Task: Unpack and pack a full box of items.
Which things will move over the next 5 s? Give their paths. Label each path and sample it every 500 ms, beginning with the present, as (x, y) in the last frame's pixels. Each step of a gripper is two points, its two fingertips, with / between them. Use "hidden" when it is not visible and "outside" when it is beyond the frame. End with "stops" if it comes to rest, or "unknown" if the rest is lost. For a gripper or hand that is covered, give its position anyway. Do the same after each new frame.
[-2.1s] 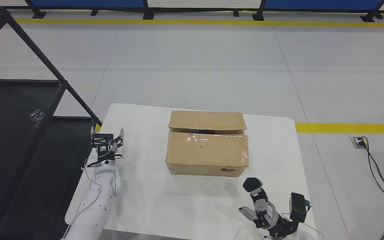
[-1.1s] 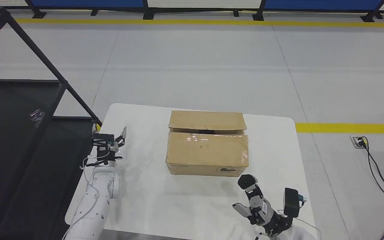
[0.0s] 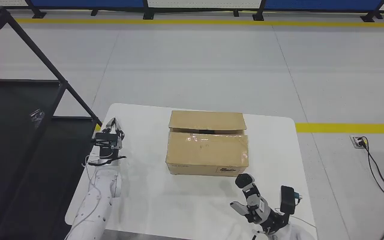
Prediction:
strip of clear tape: (110, 125) (111, 123) (110, 124) (107, 124) (112, 122) (121, 119) (136, 115) (147, 112) (155, 112) (162, 113) (168, 122)
robot's left gripper: (113, 117)/(113, 117) (113, 112)/(113, 112) (110, 117)/(113, 117) (94, 120)/(132, 124) (99, 117)/(139, 125) (105, 111)/(143, 124) (123, 95)/(147, 109) (128, 96)/(138, 106) (143, 95)/(127, 97) (150, 102)/(136, 99) (157, 107)/(142, 104)
robot's right gripper: (232, 207)/(240, 174) (232, 207)/(240, 174) (224, 203)/(235, 170) (214, 207)/(223, 168) (206, 206)/(215, 167) (191, 201)/(208, 165) (162, 211)/(182, 169) (161, 209)/(182, 169) (157, 197)/(184, 160) (159, 188)/(191, 156) (159, 177)/(192, 151)

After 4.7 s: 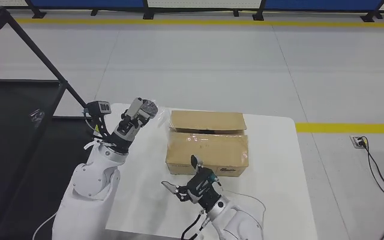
strip of clear tape: (163, 116) (170, 125) (172, 128) (167, 130) (162, 131) (153, 127) (142, 121) (131, 115) (122, 111) stops
robot's left gripper: (152, 104)/(138, 100) (159, 109)/(143, 107) (162, 111)/(144, 109) (156, 113)/(144, 111) (149, 113)/(138, 111) (146, 111)/(133, 108) (142, 109)/(129, 105) (124, 101)/(115, 98) (103, 99)/(100, 92) (105, 100)/(101, 93) (106, 100)/(103, 94)
robot's right gripper: (161, 185)/(193, 156) (161, 167)/(186, 149) (175, 153)/(176, 153) (187, 154)/(187, 154) (184, 156)/(185, 156) (169, 170)/(200, 147) (173, 171)/(204, 148) (165, 182)/(196, 151) (211, 150)/(240, 134) (233, 140)/(253, 130) (249, 136)/(251, 131)

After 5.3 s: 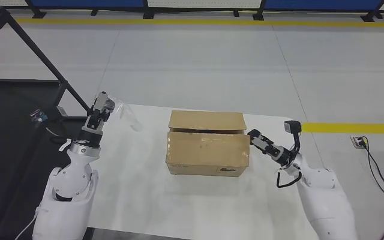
brown cardboard box: (208, 143) (207, 144) (206, 146) (205, 148) (206, 149) (202, 150) (196, 151) (196, 150) (196, 148) (196, 147) (196, 145)
robot's right gripper: (254, 140)/(249, 133) (252, 177)/(240, 151) (241, 205)/(237, 179) (224, 188)/(228, 173) (240, 155)/(242, 145) (234, 152)/(244, 151) (244, 137)/(247, 139) (239, 133)/(243, 139) (230, 118)/(230, 132) (226, 91)/(229, 103) (221, 91)/(225, 104)

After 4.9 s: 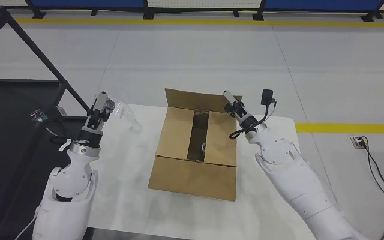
strip of clear tape: (124, 113) (124, 112) (124, 112) (124, 113) (124, 113) (124, 112) (116, 114) (75, 111) (55, 114) (66, 113) (73, 110)
robot's left gripper: (106, 100)/(103, 94) (106, 100)/(103, 94) (106, 100)/(103, 94) (106, 100)/(103, 94) (106, 100)/(103, 94) (106, 100)/(103, 94) (95, 101)/(94, 94) (39, 105)/(37, 93) (21, 113)/(9, 100) (40, 107)/(30, 96) (47, 106)/(37, 95)
robot's right gripper: (225, 91)/(229, 104) (214, 80)/(225, 97) (218, 84)/(227, 103) (194, 99)/(199, 114) (181, 118)/(195, 131) (185, 104)/(190, 124) (175, 96)/(181, 117) (151, 95)/(161, 114) (126, 121)/(147, 132) (121, 137)/(146, 142) (126, 111)/(143, 119)

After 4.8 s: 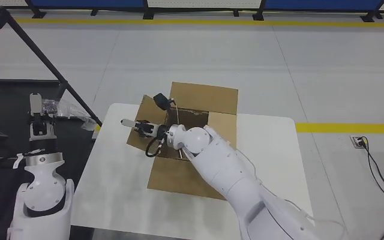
strip of clear tape: (70, 112) (77, 108) (82, 104) (89, 101) (93, 100) (90, 102) (89, 102) (91, 101) stops
robot's left gripper: (45, 106)/(35, 95) (53, 103)/(44, 93) (56, 98)/(49, 87) (68, 93)/(63, 81) (70, 92)/(65, 81) (64, 96)/(57, 84) (66, 95)/(59, 84) (69, 95)/(62, 83) stops
robot's right gripper: (122, 121)/(142, 129) (141, 99)/(155, 104) (164, 96)/(178, 95) (194, 117)/(203, 114) (207, 121)/(215, 119) (169, 133)/(204, 122) (182, 134)/(216, 121) (195, 146)/(224, 129) (201, 140)/(228, 123) (204, 141)/(233, 125) (202, 150)/(229, 131)

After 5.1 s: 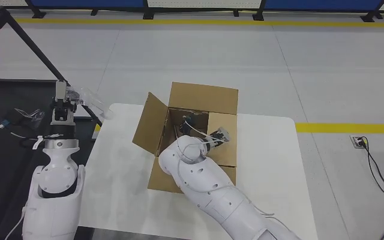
brown cardboard box: (191, 142) (193, 141) (194, 141) (197, 141) (199, 141) (201, 141) (202, 141) (199, 141) (196, 141) stops
strip of clear tape: (91, 100) (93, 99) (95, 98) (99, 97) (102, 96) (103, 95) (103, 95) (103, 95) (102, 96) (102, 96) (99, 96)
robot's left gripper: (68, 93)/(61, 82) (71, 91)/(64, 80) (72, 90)/(66, 79) (76, 87)/(70, 76) (79, 86)/(74, 75) (82, 86)/(78, 75) (82, 85)/(78, 74) (81, 85)/(78, 74) (81, 85)/(77, 74) (78, 86)/(73, 76) (72, 88)/(65, 78)
robot's right gripper: (203, 151)/(229, 131) (206, 144)/(232, 126) (215, 138)/(247, 125) (227, 134)/(265, 124) (240, 132)/(281, 127) (252, 142)/(292, 141) (243, 150)/(280, 146) (234, 154)/(268, 147) (230, 146)/(265, 139) (198, 137)/(227, 119) (200, 141)/(226, 127)

